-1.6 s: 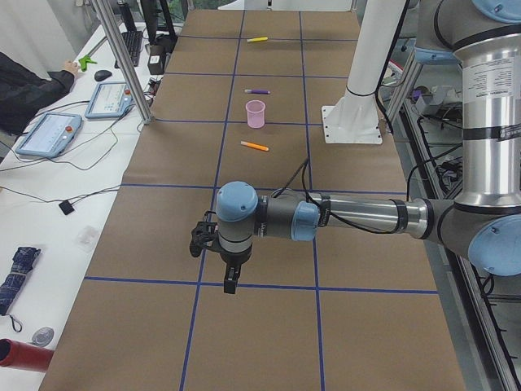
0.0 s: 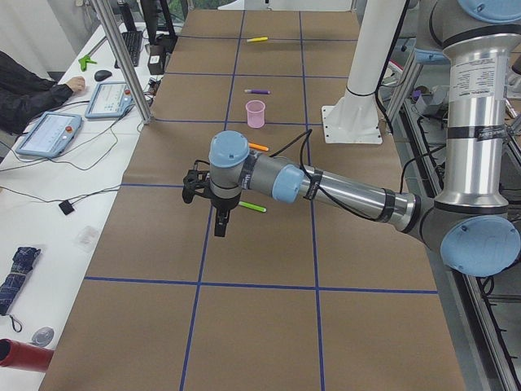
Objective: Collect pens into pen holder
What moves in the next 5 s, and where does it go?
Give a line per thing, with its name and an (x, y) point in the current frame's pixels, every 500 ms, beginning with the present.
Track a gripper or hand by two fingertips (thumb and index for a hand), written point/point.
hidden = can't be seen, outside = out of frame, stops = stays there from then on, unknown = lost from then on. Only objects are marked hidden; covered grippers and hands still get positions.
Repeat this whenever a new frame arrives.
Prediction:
green pen: (250, 206) (250, 206) (250, 206) (250, 206) (250, 206) (250, 206) (250, 206) (250, 206) (248, 194) (245, 175) (242, 149)
human hand on the left: (82, 88)/(85, 82) (83, 93)/(88, 89) (84, 98)/(90, 95) (85, 99)/(90, 97) (85, 98)/(91, 96) (97, 87)/(102, 83) (109, 82)/(115, 78) (121, 87)/(126, 87) (118, 83)/(124, 83) (114, 76)/(120, 73) (111, 72)/(117, 68)
robot's left gripper: (220, 234)/(226, 207) (231, 209)/(234, 187) (238, 199)/(244, 181) (237, 201)/(244, 184) (238, 207)/(244, 191) (241, 207)/(246, 194) (242, 209)/(247, 196) (243, 209)/(247, 199) (245, 206)/(246, 203) (244, 185)/(245, 182) (231, 144)/(233, 141)

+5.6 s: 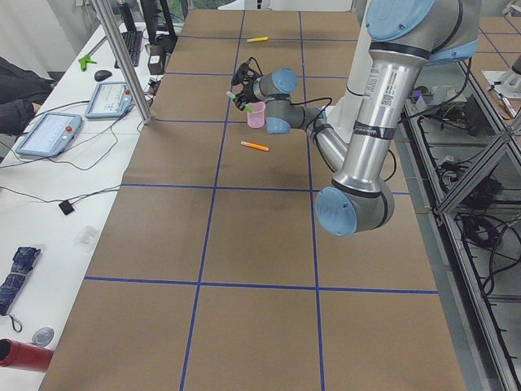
green pen: (239, 102) (242, 94) (243, 91) (243, 92) (243, 92) (243, 93) (243, 94) (243, 94) (244, 93) (246, 92) (248, 91)
yellow pen: (257, 39) (257, 39) (257, 39) (257, 39) (257, 39) (257, 39) (257, 39) (257, 39) (253, 36) (247, 30) (241, 25)
robot's left gripper: (234, 102)/(236, 99) (238, 90)/(239, 87) (238, 90)/(240, 87) (238, 91)/(240, 88) (238, 92)/(240, 89) (238, 93)/(239, 90) (238, 93)/(239, 90) (238, 93)/(239, 90) (238, 94)/(239, 91) (238, 93)/(239, 90) (242, 90)/(244, 87)
robot's right gripper: (259, 11)/(259, 6) (258, 24)/(256, 19) (255, 36)/(252, 31) (255, 41)/(252, 36) (256, 43)/(253, 37) (256, 44)/(253, 39) (255, 44)/(254, 41) (256, 44)/(255, 42) (256, 44)/(255, 42) (252, 41)/(252, 39) (240, 29)/(239, 28)

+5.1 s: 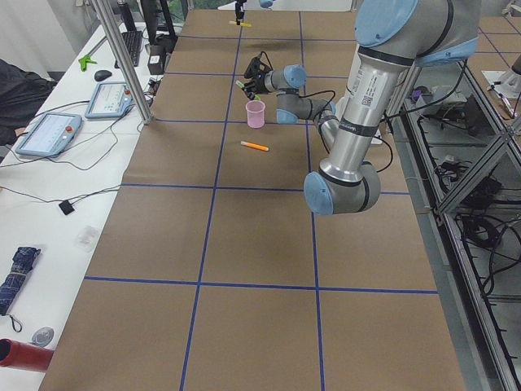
green pen: (248, 90) (246, 94) (244, 97) (250, 103) (253, 108) (255, 112) hidden hidden hidden hidden hidden
yellow pen: (240, 24) (236, 21) (232, 18) (231, 16) (226, 11) (222, 9) (224, 20) (230, 38) (238, 57) (241, 62) (241, 62)
human hand on the left: outside outside outside outside outside (31, 69)/(24, 62) (13, 56)/(8, 49) (4, 47)/(0, 42) stops
robot's left gripper: (243, 89)/(245, 87) (238, 87)/(240, 84) (240, 95)/(241, 92) (245, 100)/(247, 97) (246, 96)/(253, 82) (242, 102)/(250, 86) (242, 119)/(249, 104) (242, 135)/(249, 120) (242, 143)/(249, 129) (245, 146)/(251, 134) (247, 149)/(252, 139)
robot's right gripper: (239, 28)/(238, 26) (232, 23)/(231, 22) (230, 21)/(229, 20) (229, 19)/(228, 18) (225, 15)/(224, 14) (218, 9)/(217, 8) (220, 16)/(219, 16) (227, 40)/(226, 40) (238, 60)/(236, 59) stops

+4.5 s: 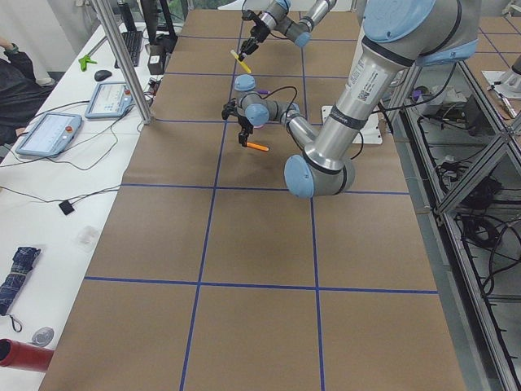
yellow pen: (241, 62) (241, 62) (241, 61) (240, 61) hidden hidden hidden hidden (249, 101) (252, 106) (254, 110)
orange pen: (255, 146) (255, 146) (254, 144) (251, 141) (242, 132) (232, 124) (230, 122) (229, 120) (228, 118) (229, 110) (231, 101)
human hand on the left: (3, 46)/(0, 40) (3, 43)/(0, 38) (2, 40)/(0, 34) (2, 37)/(0, 31) stops
robot's left gripper: (245, 146)/(251, 134) (247, 150)/(252, 139) (249, 149)/(252, 143) (247, 141)/(248, 138) (230, 127)/(232, 125) (225, 124)/(227, 121) (225, 124)/(226, 121) (224, 124)/(225, 121) (221, 117)/(223, 114) (212, 99)/(213, 97) (220, 101)/(222, 98)
robot's right gripper: (239, 62)/(238, 62) (239, 62)/(238, 62) (239, 62)/(238, 62) (239, 61)/(237, 61) (241, 67)/(240, 67) (245, 82)/(244, 81) (246, 92)/(245, 91) (249, 95)/(247, 94) (254, 93)/(247, 89) (254, 84)/(249, 76) (252, 76)/(252, 68)

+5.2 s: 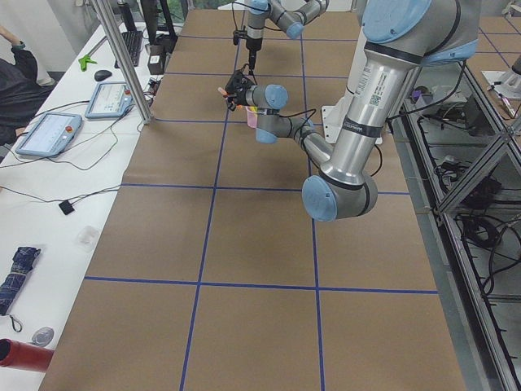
orange pen: (231, 97) (241, 93) (245, 98) (250, 107) (256, 115) stops
robot's left gripper: (225, 97)/(227, 94) (236, 92)/(238, 89) (238, 97)/(240, 94) (241, 99)/(243, 95) (240, 97)/(249, 81) (237, 89)/(247, 72) (227, 91)/(237, 74) (219, 95)/(229, 77) stops
robot's right gripper: (251, 76)/(252, 67) (249, 81)/(251, 72) (249, 84)/(251, 74) (250, 86)/(252, 76) (250, 90)/(253, 80) (255, 94)/(257, 84) (258, 96)/(259, 86) (259, 96)/(260, 87) (258, 97)/(259, 89) stops

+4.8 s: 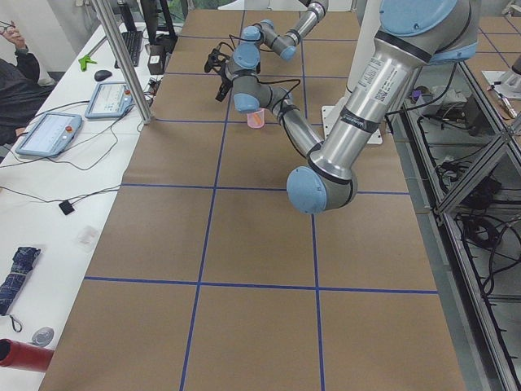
robot's left gripper: (219, 97)/(228, 79) (219, 98)/(228, 80) (219, 98)/(228, 80) (219, 98)/(228, 80) (219, 98)/(228, 80) (218, 98)/(227, 79) (214, 100)/(223, 82) (208, 109)/(217, 91) (204, 124)/(214, 106) (203, 127)/(214, 110) (203, 131)/(214, 114)
robot's right gripper: (255, 97)/(256, 89) (255, 96)/(256, 90) (255, 96)/(256, 90) (255, 96)/(256, 91) (255, 95)/(255, 93) (249, 88)/(249, 86) (231, 76)/(231, 75) (225, 72)/(225, 71) (239, 84)/(238, 83) (248, 92)/(246, 91) (250, 97)/(248, 96)

